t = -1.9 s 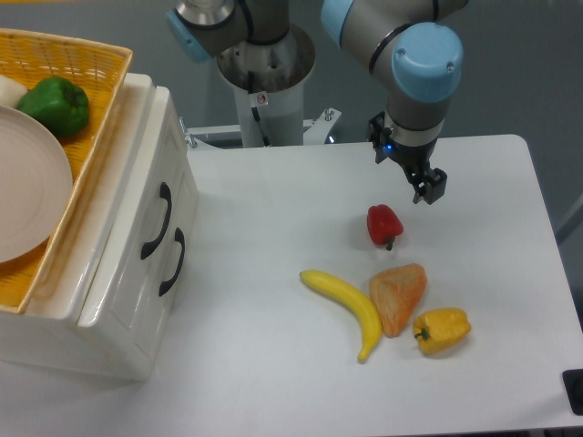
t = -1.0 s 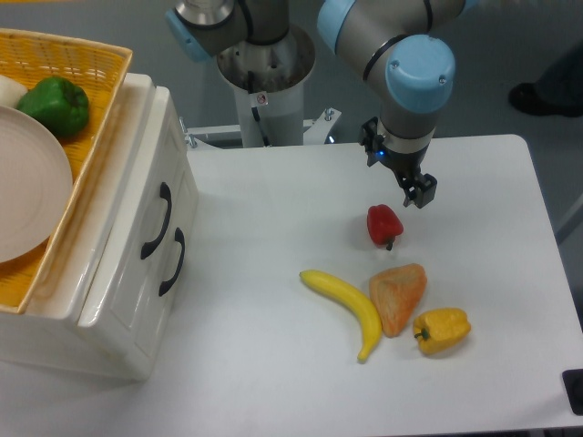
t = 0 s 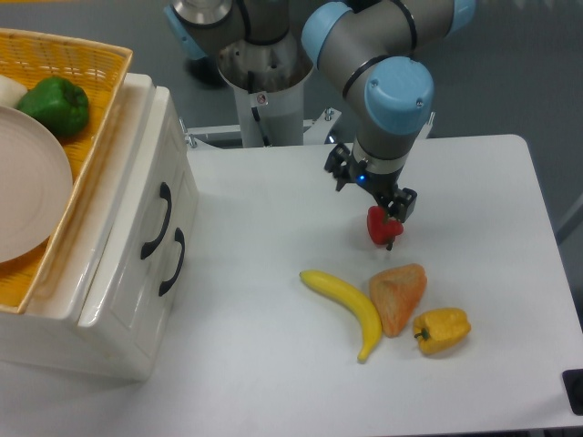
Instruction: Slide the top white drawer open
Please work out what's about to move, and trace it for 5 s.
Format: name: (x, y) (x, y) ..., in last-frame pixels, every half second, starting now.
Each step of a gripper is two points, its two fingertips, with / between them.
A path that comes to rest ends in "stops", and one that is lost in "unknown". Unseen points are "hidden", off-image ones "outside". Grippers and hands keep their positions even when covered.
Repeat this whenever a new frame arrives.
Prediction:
gripper: (384, 218)/(341, 189) (346, 228)/(297, 209) (306, 238)/(254, 223) (273, 241)/(220, 227) (249, 237)/(194, 230) (229, 232)/(174, 227) (219, 232)/(163, 225) stops

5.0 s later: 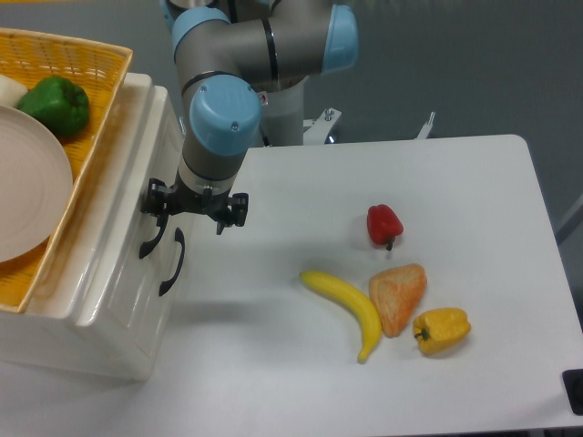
white drawer with black handle: (78, 215) (82, 215) (92, 218) (103, 219) (120, 219) (133, 219) (143, 219) (153, 219) (162, 220) (168, 221) (171, 223)
gripper: (217, 229)/(162, 221) (222, 228)/(167, 221) (233, 228)/(179, 223) (243, 230)/(188, 225) (266, 230)/(211, 225) (281, 231)/(226, 225) (297, 231)/(242, 226) (310, 231)/(256, 226) (318, 230)/(264, 227) (326, 230)/(272, 227) (324, 231)/(271, 228)

